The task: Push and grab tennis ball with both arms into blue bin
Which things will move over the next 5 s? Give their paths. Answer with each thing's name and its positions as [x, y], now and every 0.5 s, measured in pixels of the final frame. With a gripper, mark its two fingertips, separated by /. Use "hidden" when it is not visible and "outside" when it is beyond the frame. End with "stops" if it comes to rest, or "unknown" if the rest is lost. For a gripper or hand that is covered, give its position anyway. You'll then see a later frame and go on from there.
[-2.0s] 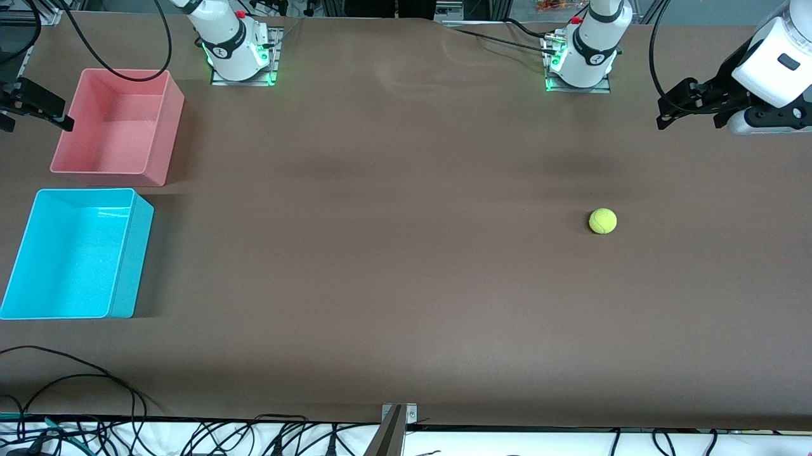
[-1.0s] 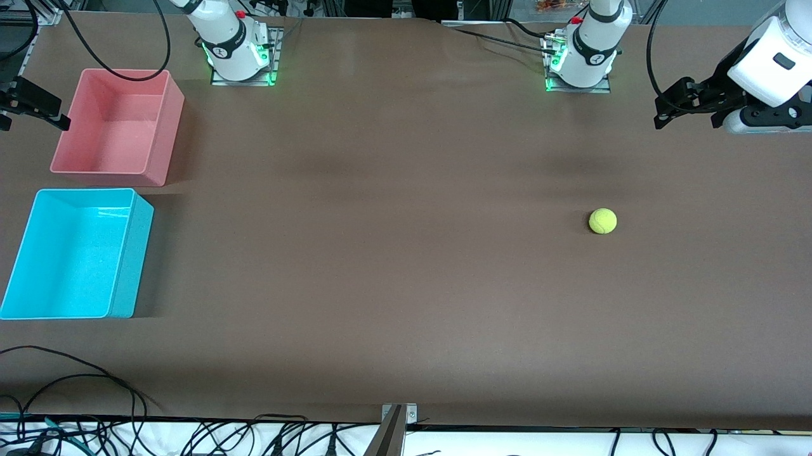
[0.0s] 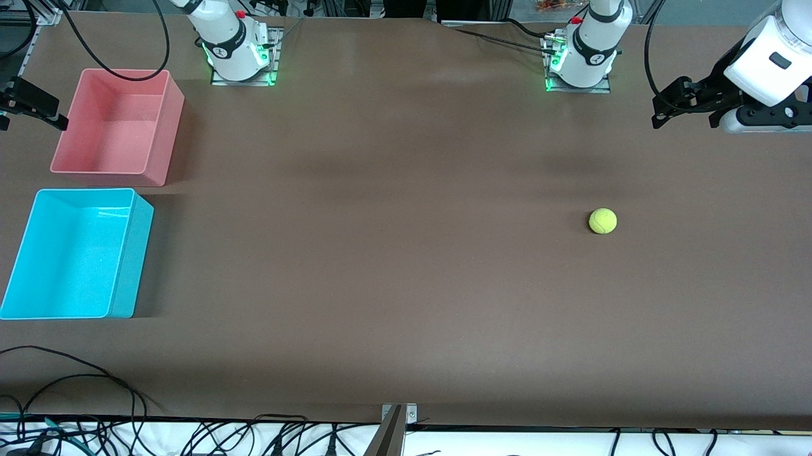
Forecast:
robot's left gripper: [656, 122]/[709, 121] [656, 122]/[708, 121] [656, 122]/[708, 121] [656, 122]/[708, 121] [655, 121]/[707, 121] [654, 122]/[706, 121] [654, 122]/[706, 121] [652, 121]/[705, 121] [655, 121]/[707, 120] [658, 121]/[710, 120] [654, 144]/[703, 141]

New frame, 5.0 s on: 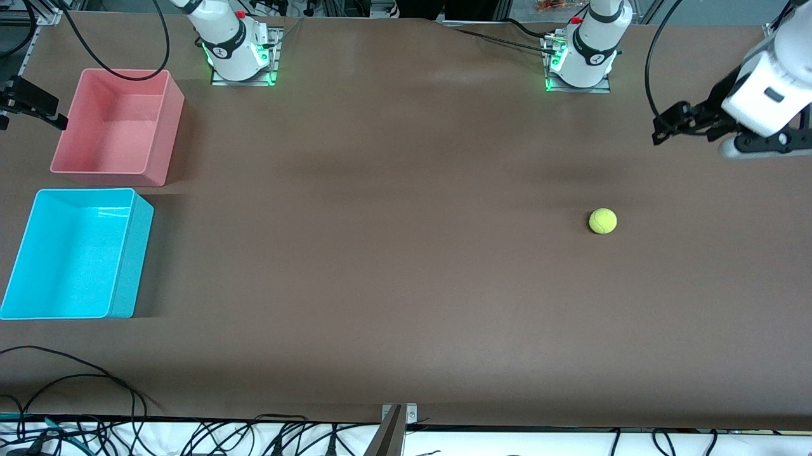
robot's left gripper: [656, 140]/[705, 137] [658, 170]/[703, 164] [639, 185]/[681, 180] [622, 193]/[662, 189] [610, 192]/[648, 191] [608, 189]/[631, 191] [619, 191]/[620, 191] [631, 196]/[631, 196] [631, 209]/[631, 209] [627, 213]/[627, 213] [631, 220]/[631, 220]

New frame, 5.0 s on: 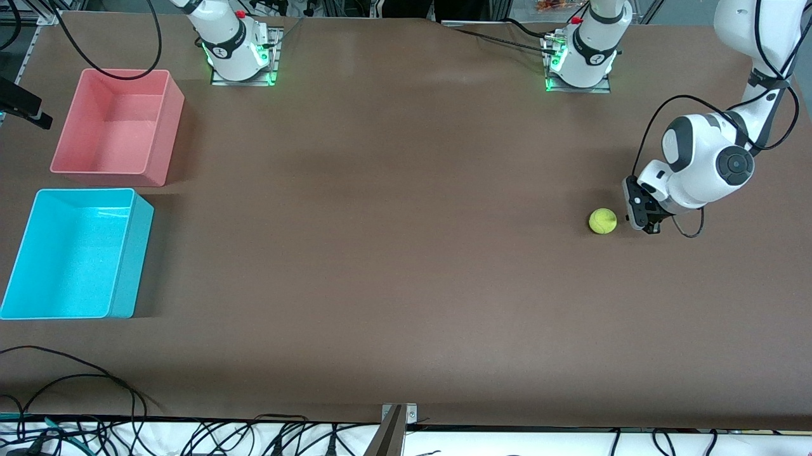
yellow tennis ball: [603, 220] [603, 220] [603, 220] [603, 220] [593, 220] [575, 219] [532, 214] [439, 201] [364, 192] [304, 187] [246, 182]
robot's left gripper: [630, 219]/[631, 219] [632, 224]/[632, 225] [626, 226]/[626, 226] [626, 225]/[626, 226] [623, 226]/[623, 226] [620, 225]/[620, 226] [554, 224]/[554, 224] [553, 224]/[553, 224] [553, 224]/[553, 224] [559, 219]/[565, 232] [576, 197]/[591, 229]
robot's right gripper: outside/[47, 123] outside/[50, 123] outside/[50, 123] outside/[50, 123] outside/[50, 123] outside/[50, 123] outside/[51, 123] [0, 123]/[54, 124] [19, 127]/[72, 127] [62, 132]/[112, 132] [110, 145]/[152, 144]

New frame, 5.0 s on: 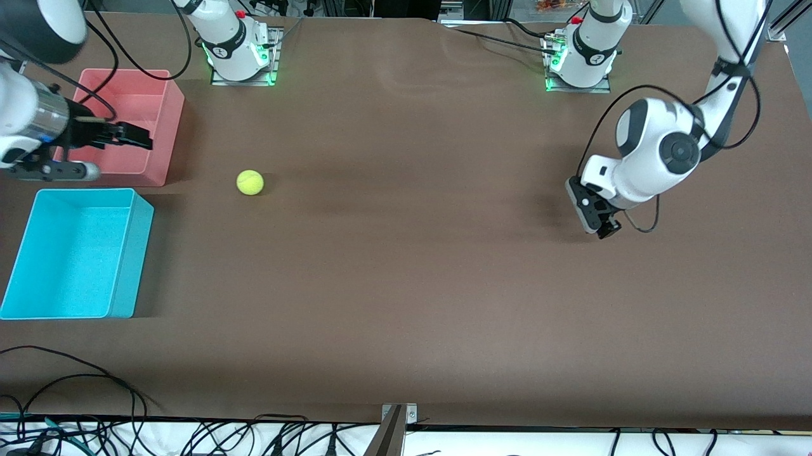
yellow tennis ball: [250, 182] [212, 182] [182, 183] [172, 184] [170, 184] [172, 184] [173, 185] [173, 185] [168, 188] [159, 193] [149, 198]
robot's left gripper: [574, 199]/[588, 230] [594, 186]/[612, 219] [611, 179]/[634, 211] [628, 175]/[654, 207] [632, 174]/[661, 206] [645, 160]/[681, 190] [664, 144]/[705, 173] [677, 129]/[721, 157] [683, 118]/[729, 145] [692, 103]/[742, 129] [690, 104]/[741, 128]
robot's right gripper: [105, 144]/[148, 143] [140, 145]/[179, 145] [146, 150]/[183, 150] [147, 151]/[184, 151] [151, 172]/[186, 172] [154, 181]/[189, 180] [156, 183]/[190, 181] [156, 185]/[191, 181] [165, 184]/[189, 181] [156, 190]/[181, 188] [138, 199]/[165, 197]

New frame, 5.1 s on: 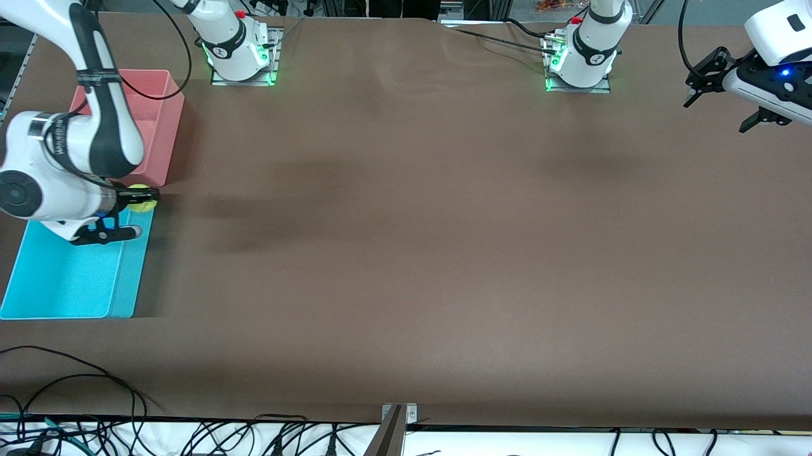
yellow tennis ball: [141, 199] [124, 195] [110, 193] [110, 193] [111, 194] [107, 205] [109, 209] [113, 208] [117, 209] [121, 212] [124, 213]
robot's left gripper: [689, 104]/[740, 127] [691, 88]/[745, 106] [686, 78]/[740, 93] [655, 70]/[710, 84] [641, 68]/[697, 81] [643, 69]/[699, 82] [659, 75]/[715, 86] [663, 77]/[719, 87] [663, 77]/[719, 87] [678, 88]/[733, 96] [690, 100]/[745, 107]
robot's right gripper: [129, 200]/[156, 197] [100, 194]/[125, 189] [100, 194]/[125, 189] [100, 194]/[125, 189] [100, 194]/[125, 188] [98, 211]/[120, 203] [100, 214]/[121, 205] [108, 212]/[127, 203] [108, 212]/[128, 202] [100, 215]/[128, 202] [85, 216]/[116, 204]

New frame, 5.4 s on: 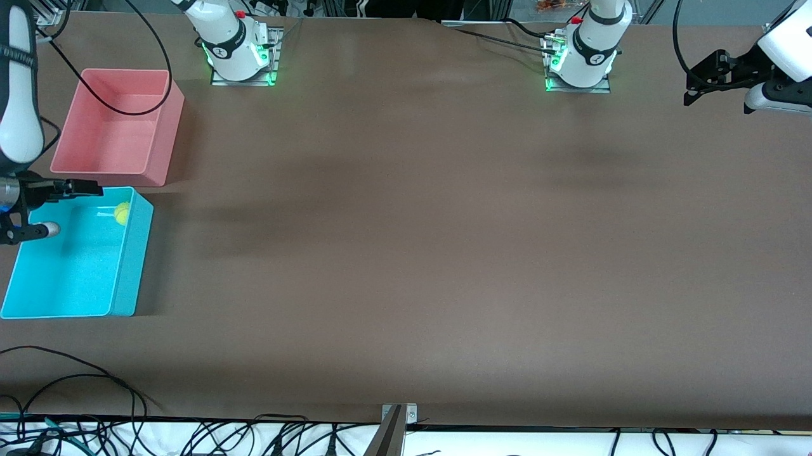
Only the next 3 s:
robot's right gripper: [61, 199]/[101, 192] [39, 175]/[88, 171] [27, 158]/[77, 153] [33, 151]/[81, 150] [49, 152]/[97, 151] stops

